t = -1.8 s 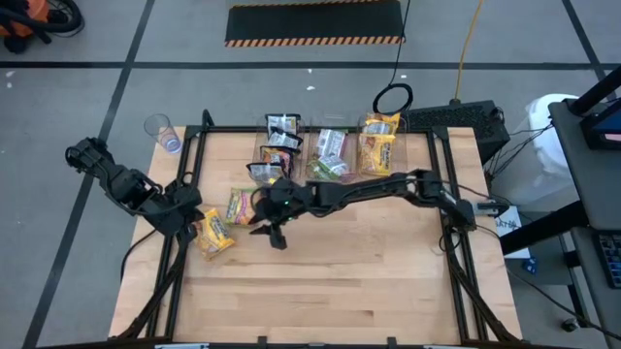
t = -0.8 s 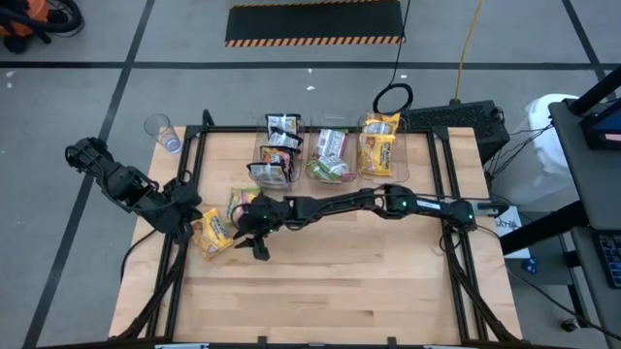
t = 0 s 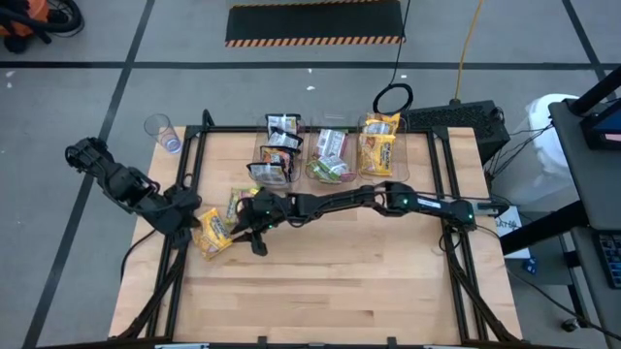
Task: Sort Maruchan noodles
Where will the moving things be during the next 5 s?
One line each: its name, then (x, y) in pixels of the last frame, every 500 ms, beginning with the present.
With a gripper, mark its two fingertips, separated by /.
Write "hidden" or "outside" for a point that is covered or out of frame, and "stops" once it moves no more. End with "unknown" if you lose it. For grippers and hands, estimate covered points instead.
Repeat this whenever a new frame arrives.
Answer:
yellow noodle packet: (212, 235) (212, 235) (212, 235) (213, 235) hidden hidden (215, 237) (221, 239) (229, 242) stops
robot's left gripper: (200, 224)/(200, 226) (205, 234)/(205, 236) (206, 235)/(206, 238) (207, 234)/(208, 236) (211, 250)/(212, 252) (217, 242)/(219, 244) (210, 237)/(211, 239) (216, 245)/(217, 247) (238, 254)/(238, 256) (235, 259)/(236, 261) (219, 239)/(220, 241)
robot's right gripper: (231, 240)/(230, 234) (226, 233)/(224, 226) (230, 218)/(228, 210) (236, 215)/(234, 207) (239, 217)/(237, 209) (240, 214)/(238, 205) (240, 214)/(238, 205) (242, 215)/(240, 207) (248, 217)/(246, 210) (261, 222)/(259, 214) (266, 232)/(265, 226)

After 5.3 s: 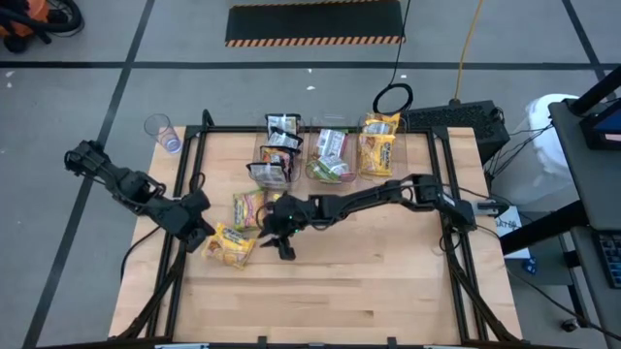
robot's right gripper: (259, 245)/(257, 237) (252, 249)/(251, 242) (253, 237)/(252, 229) (250, 242)/(247, 234) (250, 241)/(248, 234) (248, 239)/(245, 231) (248, 240)/(246, 233) (247, 243)/(245, 236) (247, 242)/(245, 236) (247, 239)/(246, 236) (243, 231)/(243, 231)

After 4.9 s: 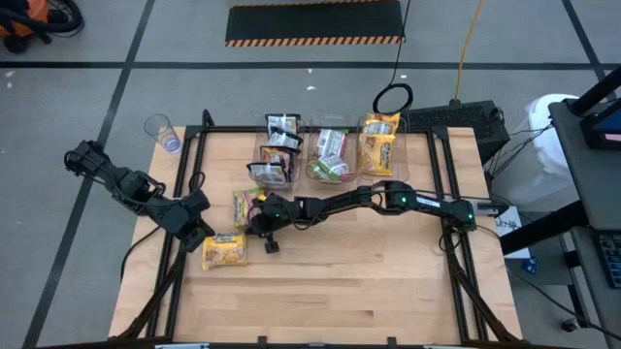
yellow noodle packet: (224, 250) (232, 245) (240, 240) (245, 237) (249, 233) (252, 233) (259, 233) stops
robot's left gripper: (214, 233)/(215, 235) (214, 233)/(215, 235) (214, 233)/(215, 235) (215, 234)/(215, 236) (219, 234)/(219, 237) (219, 234)/(220, 236) (220, 234)/(220, 237) (230, 235)/(230, 237) (239, 254)/(238, 256) (242, 255)/(242, 258) (249, 249)/(249, 251)
robot's right gripper: (244, 232)/(244, 232) (240, 233)/(240, 233) (244, 227)/(244, 227) (248, 224)/(248, 224) (248, 223)/(248, 223) (248, 223)/(248, 223) (252, 219)/(252, 219) stops

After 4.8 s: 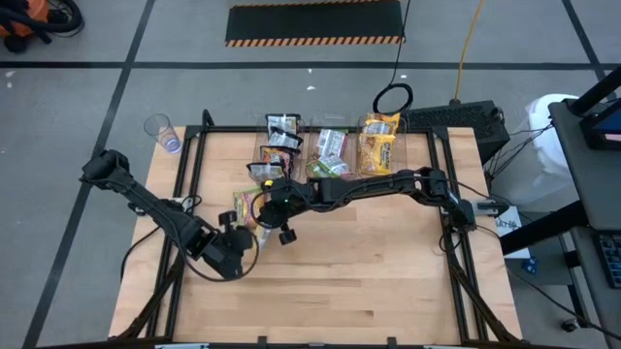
yellow noodle packet: (259, 234) (260, 234) (261, 232) (262, 231) (263, 230) (263, 230) (263, 229) (263, 229) (263, 229) (263, 227) (263, 220)
robot's left gripper: (249, 244)/(250, 246) (252, 255)/(252, 257) (246, 260)/(246, 262) (244, 255)/(245, 258) (244, 255)/(244, 258) (243, 252)/(244, 254) (245, 247)/(246, 249) (254, 251)/(255, 253) (254, 254)/(254, 256) (254, 267)/(255, 269) (254, 267)/(254, 270)

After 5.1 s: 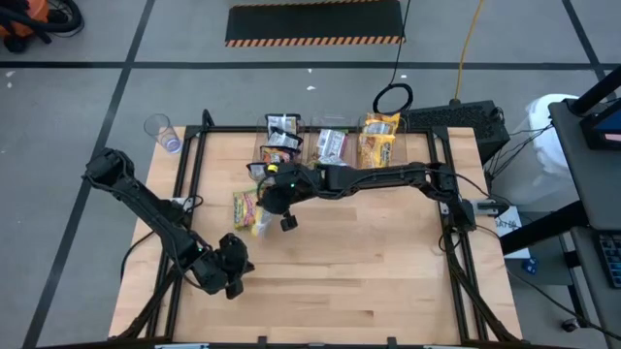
yellow noodle packet: (263, 218) (270, 210) (298, 215) (302, 216) (301, 216) (301, 216) (301, 216) (301, 216) (302, 215) (317, 211) (335, 193)
robot's right gripper: (256, 203)/(256, 203) (260, 198)/(260, 198) (267, 190)/(267, 190) (300, 206)/(300, 206) (324, 216)/(323, 213) (327, 219)/(322, 211) (324, 223)/(319, 216) (324, 224)/(319, 217) (322, 224)/(322, 223) (326, 209)/(326, 209) (344, 181)/(344, 181)

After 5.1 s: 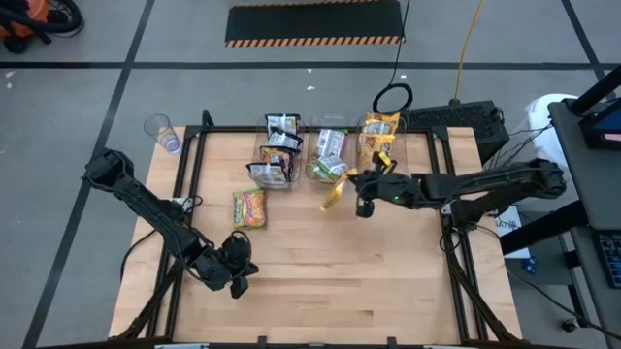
yellow noodle packet: (339, 189) (362, 171) (382, 159) (380, 164) (375, 166) (379, 166) (376, 166) stops
robot's right gripper: (346, 176)/(346, 176) (370, 148)/(370, 148) (393, 146)/(393, 146) (391, 158)/(391, 158) (391, 159)/(391, 159) (394, 161)/(394, 161) (385, 172)/(385, 172) (383, 168)/(383, 168) (376, 174)/(378, 172) (360, 171)/(365, 163) (343, 187)/(346, 179)

